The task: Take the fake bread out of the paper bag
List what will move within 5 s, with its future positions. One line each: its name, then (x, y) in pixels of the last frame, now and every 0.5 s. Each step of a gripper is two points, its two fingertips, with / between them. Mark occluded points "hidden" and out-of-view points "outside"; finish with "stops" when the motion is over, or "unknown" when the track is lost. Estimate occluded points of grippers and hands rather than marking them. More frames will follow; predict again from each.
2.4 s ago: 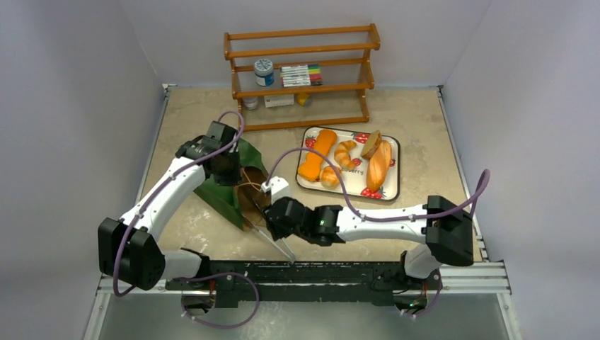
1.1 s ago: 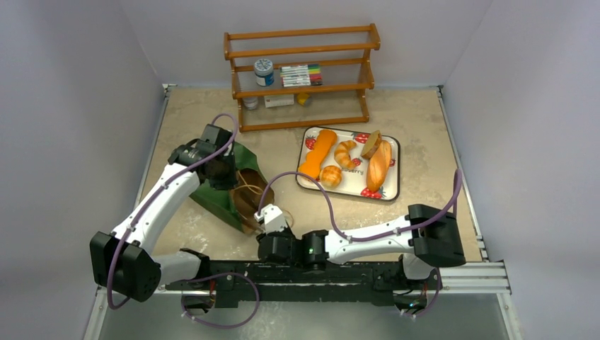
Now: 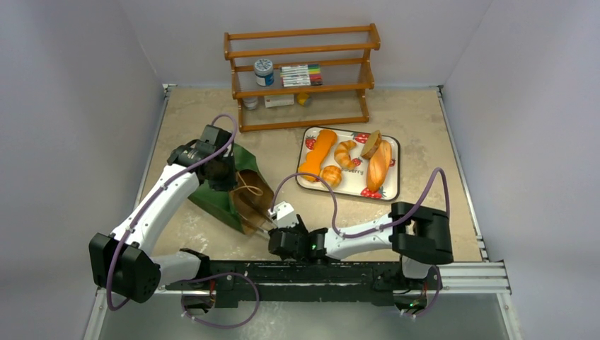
metal tongs: (264, 232) (260, 225) (260, 224) (262, 218) (262, 219) (262, 217) (261, 212) (261, 207) (260, 202) (258, 198) (257, 196)
robot's right gripper: (281, 244)/(295, 235) (273, 235)/(281, 228) (274, 238)/(280, 234) (277, 225)/(282, 224) (276, 231)/(280, 231) (274, 224)/(277, 225) (273, 219)/(276, 222) (272, 215)/(276, 218) (271, 208)/(274, 212) stops

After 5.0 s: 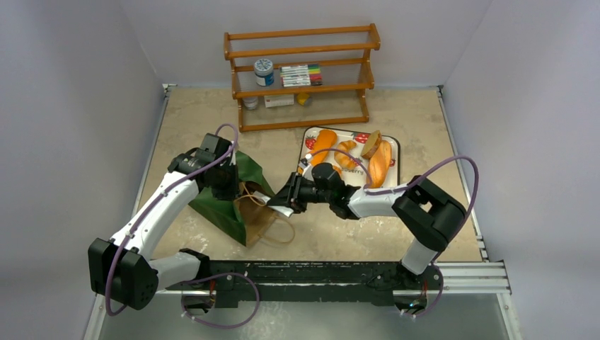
green paper bag: (232, 197) (231, 196) (230, 194) (229, 192) (226, 182) (225, 169) (221, 159) (193, 176) (192, 176) stops
metal tongs: (257, 195) (255, 193) (252, 191) (251, 189) (267, 186) (283, 182) (300, 176) (311, 172) (301, 194) (296, 238) (311, 262)
striped fake bread roll: hidden hidden hidden hidden (239, 174) (247, 171) (267, 170) (287, 202) (283, 249) (282, 261) (282, 261)
robot's left gripper: (241, 199)/(242, 199) (243, 198)/(243, 198) (244, 196)/(244, 196) (236, 191)/(237, 191) (228, 178)/(228, 178) (223, 174)/(224, 173) (214, 167)/(215, 167) (207, 171)/(207, 170) (206, 171)/(206, 170) (203, 172)/(203, 172) (201, 172)/(202, 172)
robot's right gripper: (268, 203)/(272, 207) (263, 202)/(268, 205) (254, 195)/(259, 199) (263, 197)/(266, 198) (276, 196)/(279, 198) (296, 195)/(299, 196) (307, 186)/(311, 188) (323, 175)/(327, 177) (307, 197)/(312, 197) (307, 248)/(312, 246) (330, 277)/(335, 273)

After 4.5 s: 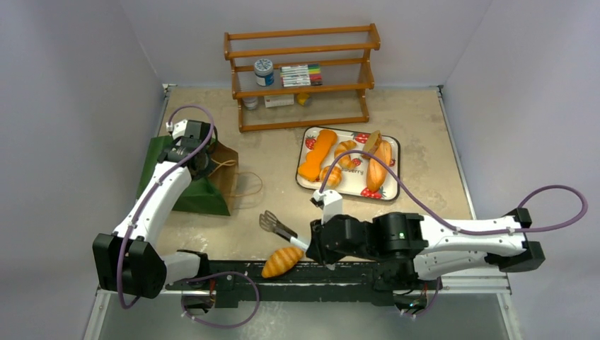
green paper bag: (188, 176) (188, 176) (187, 176) (187, 177) (187, 178) (185, 180) (183, 182) (183, 183) (184, 185) (185, 190) (187, 191)
metal tongs: (296, 240) (312, 264) (328, 287) (322, 278) (312, 263) (306, 252) (299, 241) (296, 243) (295, 248) (292, 251) (286, 252)
striped fake bread roll: (282, 261) (282, 261) (282, 261) (279, 249) (274, 234) (269, 226) (265, 217) (263, 215) (263, 215) (264, 213) (265, 208)
robot's left gripper: (203, 172)/(203, 172) (201, 172)/(202, 172) (202, 173)/(203, 173) (203, 173)/(203, 172) (203, 175)/(204, 174) (201, 178)/(202, 178) (199, 178)/(199, 178) (199, 179)/(199, 178) (199, 180)/(200, 179) (202, 188)/(203, 188) (206, 190)/(207, 189)
robot's right gripper: (308, 252)/(313, 249) (333, 279)/(338, 274) (346, 295)/(350, 290) (336, 297)/(341, 293) (322, 272)/(328, 269) (303, 231)/(308, 229) (306, 239)/(312, 237) (301, 250)/(307, 247) (303, 258)/(309, 256) (304, 265)/(311, 262) (296, 269)/(305, 265)

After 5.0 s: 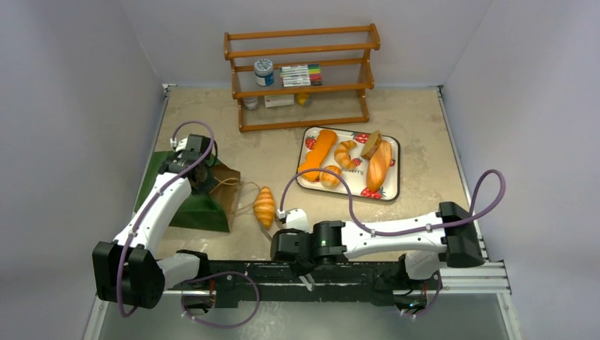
green paper bag: (187, 192) (193, 195) (198, 196) (198, 196) (198, 197) (199, 197) (201, 197) (204, 194) stops
metal tongs: (286, 252) (284, 258) (281, 264) (281, 264) (281, 264) (281, 264) (287, 261) (300, 256) (321, 220) (340, 196) (344, 200)
striped fake bread roll: (265, 208) (265, 207) (266, 206) (266, 206) (266, 206) (266, 205) (270, 204) (288, 194) (324, 160) (349, 145) (353, 150)
robot's left gripper: (206, 190)/(207, 189) (216, 194)/(217, 194) (218, 196)/(219, 195) (219, 196)/(220, 196) (220, 197)/(221, 196) (221, 197)/(222, 197) (223, 198)/(223, 197) (227, 190)/(227, 190) stops
robot's right gripper: (295, 269)/(304, 265) (289, 256)/(300, 252) (284, 260)/(296, 254) (275, 263)/(289, 255) (272, 265)/(288, 256) (274, 266)/(290, 257) (281, 260)/(287, 257) (294, 253)/(301, 250) (316, 218)/(324, 218) (340, 193)/(347, 194) (336, 204)/(349, 205)

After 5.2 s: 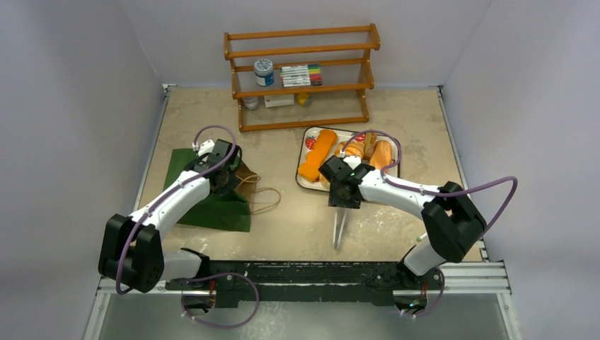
green paper bag: (208, 191) (208, 191) (207, 191) (207, 188) (204, 187) (189, 188) (186, 190) (185, 188) (167, 186) stops
metal tongs: (343, 203) (340, 203) (326, 203) (294, 211) (268, 213) (255, 204) (247, 200) (244, 204) (224, 198) stops
robot's left gripper: (230, 187)/(231, 187) (231, 187)/(231, 186) (228, 187)/(229, 187) (226, 183)/(227, 183) (226, 182)/(227, 181) (210, 184)/(219, 178) (197, 177)/(208, 168) (181, 191)/(188, 177) (175, 207)/(178, 192) (167, 202)/(170, 186) (178, 149)/(186, 139)
robot's right gripper: (336, 205)/(348, 206) (335, 203)/(348, 204) (320, 204)/(330, 204) (285, 219)/(291, 216) (265, 216)/(270, 212) (255, 210)/(260, 205) (243, 204)/(248, 199) (243, 208)/(248, 203) (224, 204)/(234, 191) (227, 191)/(247, 171) (313, 116)/(343, 115)

